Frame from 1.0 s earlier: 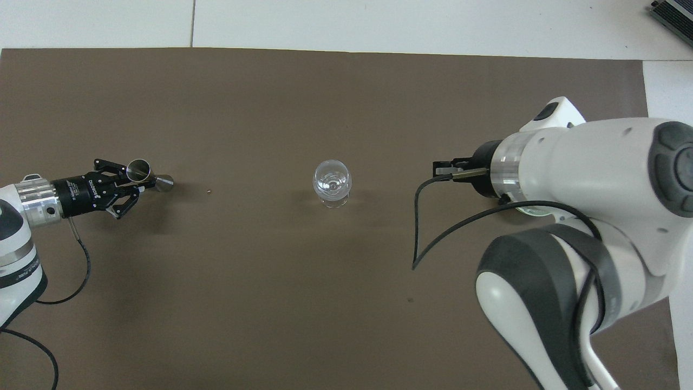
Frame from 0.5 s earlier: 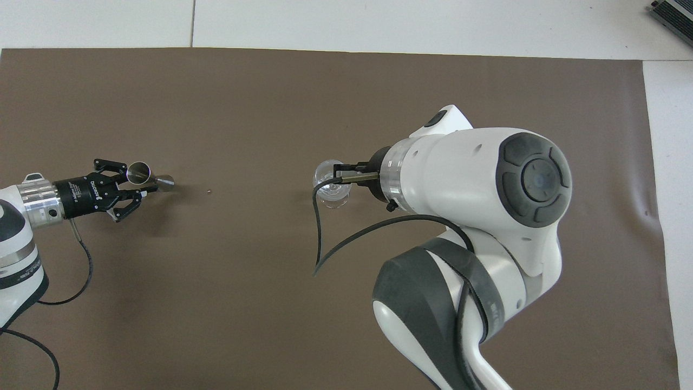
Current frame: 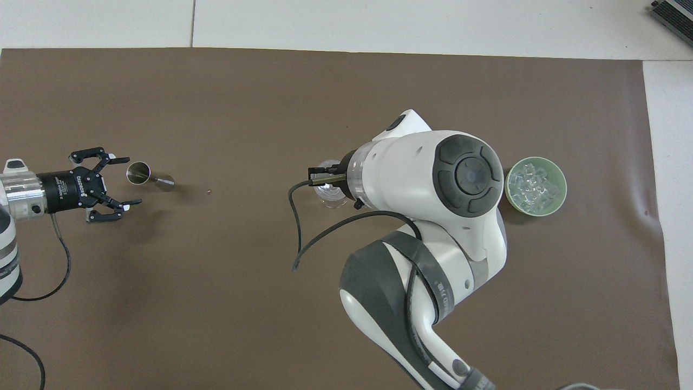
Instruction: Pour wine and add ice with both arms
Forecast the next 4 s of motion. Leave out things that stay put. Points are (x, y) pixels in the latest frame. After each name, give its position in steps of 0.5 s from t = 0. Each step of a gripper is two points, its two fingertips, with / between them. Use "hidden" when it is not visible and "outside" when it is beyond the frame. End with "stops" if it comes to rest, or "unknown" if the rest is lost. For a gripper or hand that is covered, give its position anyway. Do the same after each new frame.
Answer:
robot's left gripper: (127, 159)/(138, 197) (90, 145)/(94, 188) (66, 129)/(66, 174) (49, 123)/(36, 167) (48, 135)/(9, 160) (77, 159)/(21, 166) (95, 180)/(39, 185) (89, 190)/(33, 194) (82, 191)/(25, 195)
robot's right gripper: (336, 174)/(324, 175) (340, 168)/(328, 170) (341, 173)/(327, 174) (346, 171)/(324, 173) (432, 174)/(382, 174) (534, 203)/(477, 198) (619, 203)/(558, 195) (632, 207)/(570, 200) (649, 190)/(584, 183)

